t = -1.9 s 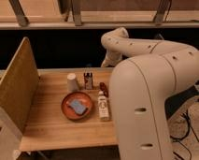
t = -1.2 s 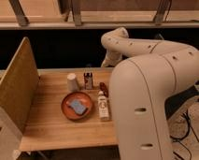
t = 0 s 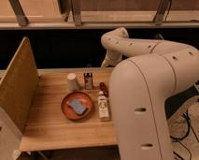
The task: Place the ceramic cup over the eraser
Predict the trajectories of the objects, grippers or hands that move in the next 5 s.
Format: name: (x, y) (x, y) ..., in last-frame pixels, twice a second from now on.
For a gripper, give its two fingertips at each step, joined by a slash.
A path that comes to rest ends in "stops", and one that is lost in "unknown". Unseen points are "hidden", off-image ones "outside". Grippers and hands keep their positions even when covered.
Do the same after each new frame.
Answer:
white cup: (73, 83) (73, 83) (73, 83) (73, 83) (73, 83) (73, 83) (73, 83) (73, 83) (72, 83) (71, 78) (74, 63)
robot's right gripper: (121, 74)/(102, 70) (115, 65)/(96, 63) (101, 61)/(82, 62) (84, 71)/(65, 77) (84, 72)/(65, 79) (81, 73)/(64, 81) (79, 73)/(64, 82) (79, 79)/(64, 85) (73, 81)/(65, 84) (69, 77)/(68, 78) (71, 62)/(70, 62)

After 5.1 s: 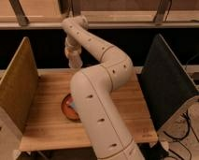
white cup: (75, 60) (86, 49) (93, 62) (93, 68) (92, 67) (90, 69) (89, 72) (89, 78) (91, 82) stops
robot's right gripper: (72, 58)/(71, 58) (84, 47)/(82, 47) (89, 58)/(88, 58) (90, 66)/(88, 66) (89, 65)/(88, 66) (87, 65)/(86, 65) (86, 68)/(85, 68) (86, 74)/(85, 74) (88, 79)/(87, 80) stops

